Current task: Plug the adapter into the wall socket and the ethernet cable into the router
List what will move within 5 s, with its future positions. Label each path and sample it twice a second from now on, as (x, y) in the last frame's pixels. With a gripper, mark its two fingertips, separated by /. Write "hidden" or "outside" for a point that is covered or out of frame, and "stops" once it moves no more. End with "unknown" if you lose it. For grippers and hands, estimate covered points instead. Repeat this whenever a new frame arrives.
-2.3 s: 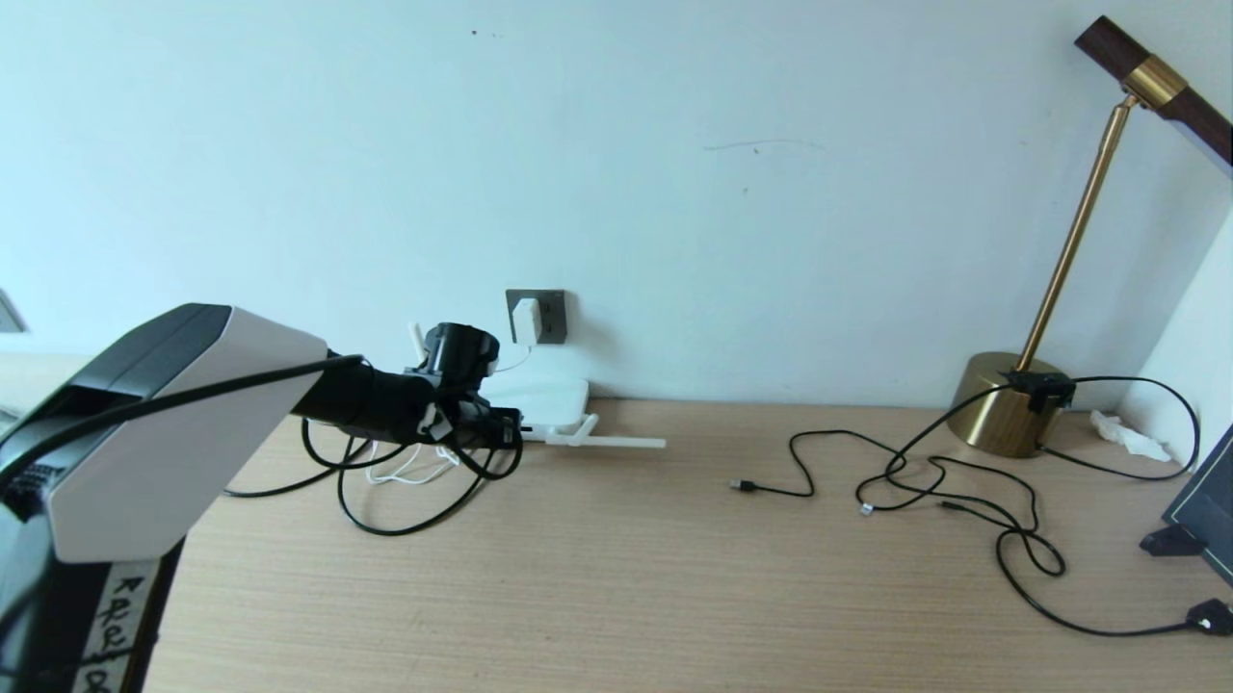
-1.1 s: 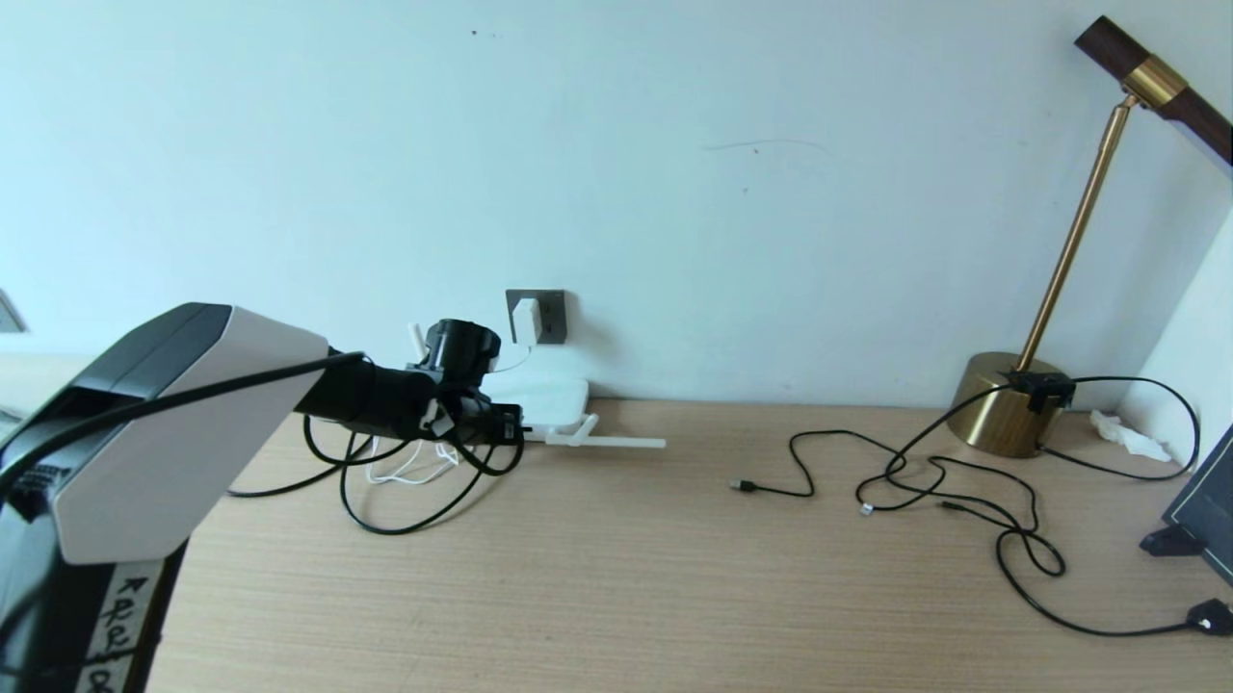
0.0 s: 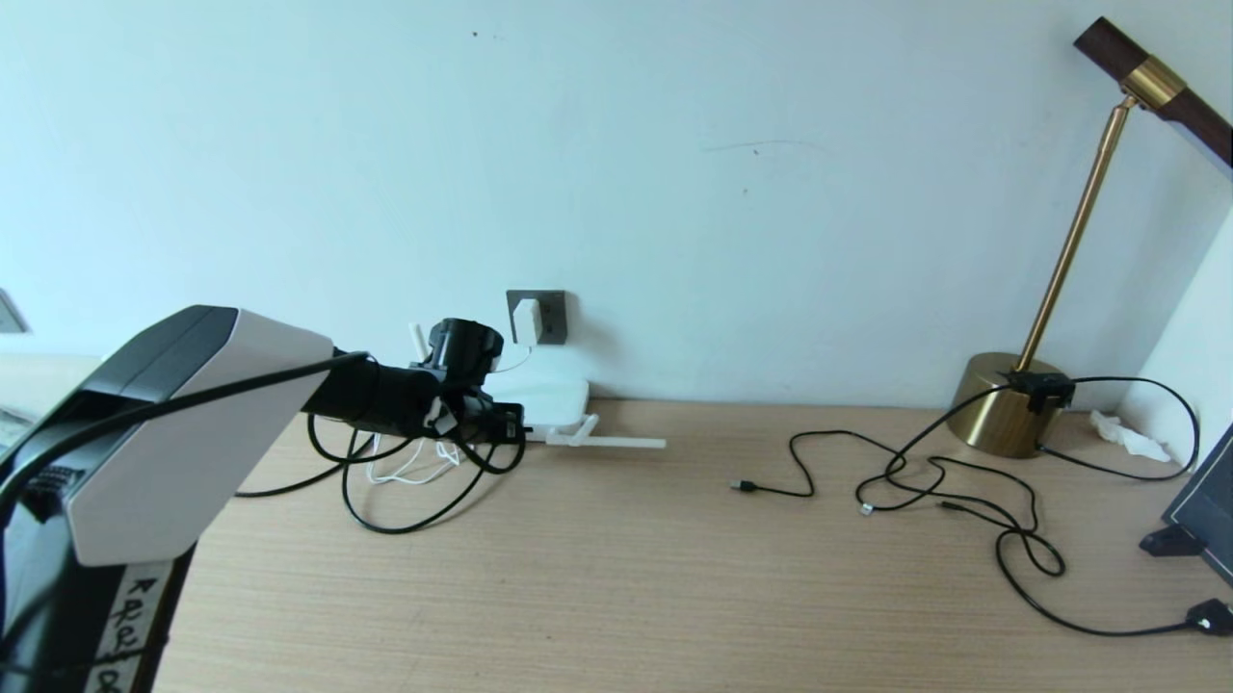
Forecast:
robot's left gripper: (489, 432)/(493, 432) (489, 433)/(493, 433) (490, 433)/(493, 433) (486, 433)/(497, 434) (466, 433)/(513, 436) (462, 402)/(531, 408) (397, 317)/(460, 314) outside outside outside outside

